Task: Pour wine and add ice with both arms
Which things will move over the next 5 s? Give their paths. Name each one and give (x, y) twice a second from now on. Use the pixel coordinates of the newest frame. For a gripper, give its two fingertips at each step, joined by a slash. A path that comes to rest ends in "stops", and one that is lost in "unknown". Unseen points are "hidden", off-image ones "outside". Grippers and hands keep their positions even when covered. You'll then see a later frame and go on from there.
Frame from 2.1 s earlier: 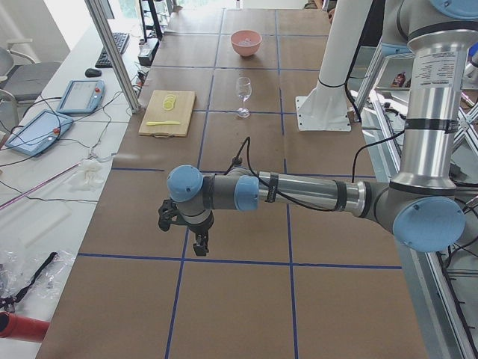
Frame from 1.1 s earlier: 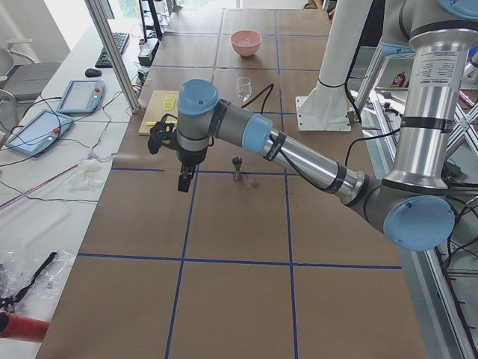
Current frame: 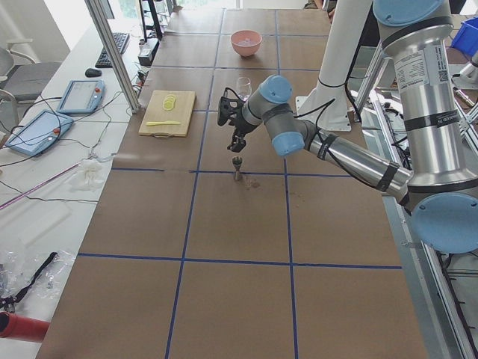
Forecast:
robot's left gripper: (229, 148)/(230, 126) (238, 155)/(238, 134) (254, 158)/(251, 138) (262, 164)/(259, 146) (256, 171)/(253, 155) (252, 172)/(249, 157) (243, 176)/(241, 161) (233, 177)/(230, 163) (231, 176)/(229, 166) stops

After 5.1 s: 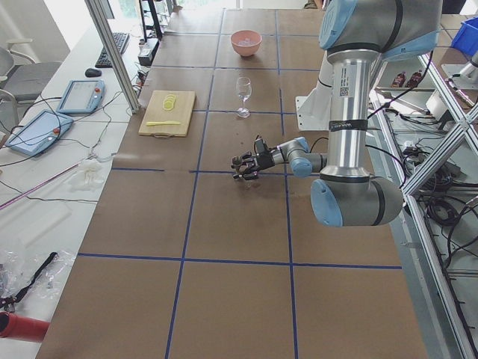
steel jigger: (238, 168) (237, 166) (236, 164) (235, 162) (234, 150) (229, 131) (226, 112) (226, 98) (226, 84) (228, 80) (233, 81)
robot's left gripper: (234, 177)/(232, 168) (233, 175)/(233, 170) (233, 173)/(233, 169) (233, 168)/(232, 165) (231, 156)/(230, 152) (226, 135)/(225, 131) (218, 114)/(219, 110) (216, 102)/(217, 99) (220, 87)/(221, 85) (227, 85)/(229, 84) (231, 86)/(233, 85)
robot's right gripper: (231, 3)/outside (231, 3)/outside (231, 3)/outside (231, 3)/(233, 0) (232, 4)/(234, 1) (232, 4)/(234, 1) (233, 9)/(234, 5) (235, 18)/(237, 13) (240, 28)/(242, 23) (243, 31)/(245, 26) (245, 33)/(246, 28)

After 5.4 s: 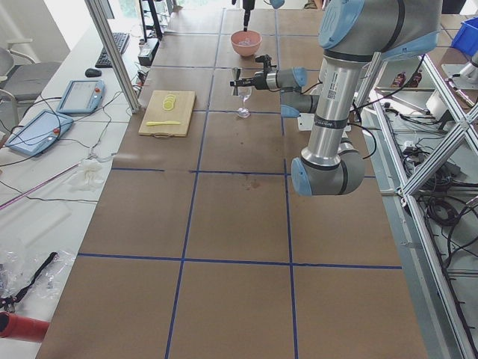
steel jigger: (236, 82) (236, 78) (236, 77) (236, 77) (238, 79) (238, 80) (239, 81) (240, 80) (242, 79) (241, 91) (239, 109)
robot's left gripper: (231, 85)/(233, 84) (231, 81)/(233, 82) (230, 79)/(232, 80) (231, 81)/(233, 83) (233, 82)/(235, 84) (233, 82)/(235, 85) (233, 82)/(234, 86) (235, 82)/(237, 86) (237, 81)/(238, 85) (236, 83)/(238, 87) (235, 101)/(236, 105)

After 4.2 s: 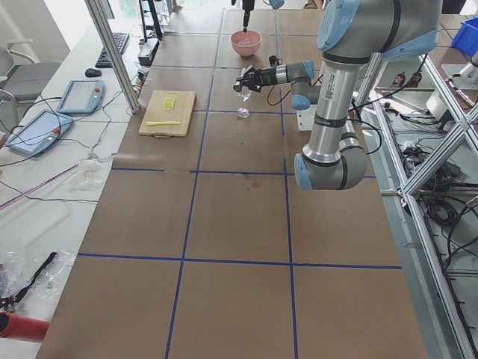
steel jigger: (242, 79) (240, 97) (239, 114) (239, 128) (240, 138) (239, 143) (238, 148) (238, 153) stops
robot's left gripper: (237, 81)/(238, 85) (236, 87)/(238, 91) (234, 109)/(236, 112) (232, 134)/(233, 137) (233, 140)/(234, 142) (235, 145)/(237, 143) (236, 152)/(237, 149) (234, 159)/(235, 155) stops
robot's right gripper: (246, 35)/(247, 29) (246, 35)/(247, 29) (246, 35)/(247, 29) (245, 35)/(247, 29) (245, 35)/(247, 29) (245, 35)/(247, 29) (245, 35)/(247, 28) (246, 37)/(247, 31) (248, 43)/(249, 36) (249, 45)/(250, 39) (250, 46)/(251, 40)

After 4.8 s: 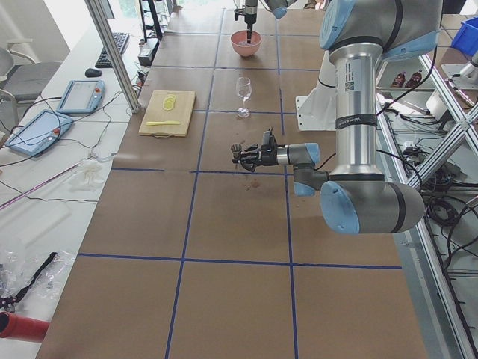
steel jigger: (237, 156) (237, 155) (237, 154) (237, 155) (236, 161) (235, 167) (235, 167) (236, 168) (236, 168) stops
clear ice cube: (248, 43) (247, 41) (246, 38) (245, 35) (243, 29) (241, 24) (238, 23) (236, 27) (234, 32) (233, 37) (234, 41)
robot's left gripper: (233, 161)/(234, 157) (233, 161)/(234, 157) (233, 160)/(234, 156) (233, 160)/(234, 156) (232, 167)/(233, 163) (231, 171)/(232, 167) (232, 171)/(232, 168) (232, 172)/(233, 168) (232, 172)/(233, 168) (233, 174)/(234, 168) (233, 176)/(235, 165)
robot's right gripper: (250, 46)/(250, 40) (251, 46)/(251, 42) (249, 44)/(250, 42) (245, 37)/(245, 35) (243, 30)/(243, 28) (243, 26)/(243, 25) (239, 26)/(239, 25) (236, 29)/(236, 29) (235, 35)/(235, 35) (235, 40)/(235, 40) (235, 43)/(235, 43)

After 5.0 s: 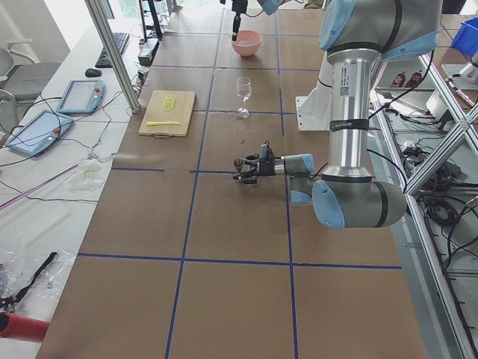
clear ice cube: (234, 41) (234, 47) (235, 53) (237, 61) (242, 69) (244, 75) (246, 77) (247, 80) (245, 86) (243, 92) (243, 92)
robot's left gripper: (233, 176)/(235, 165) (236, 176)/(240, 161) (241, 185)/(246, 169) (251, 185)/(257, 168) (263, 177)/(269, 160) (272, 169)/(278, 151) (272, 165)/(279, 146) (272, 164)/(279, 145) (272, 159)/(279, 141) (264, 150)/(270, 131) (247, 147)/(256, 129)
robot's right gripper: (235, 43)/(235, 43) (233, 47)/(234, 47) (234, 54)/(235, 54) (240, 66)/(240, 65) (244, 72)/(244, 72) (246, 79)/(246, 79) (248, 81)/(248, 81) (249, 81)/(249, 80) (246, 75)/(247, 73) (238, 64)/(240, 60) (233, 57)/(234, 50)

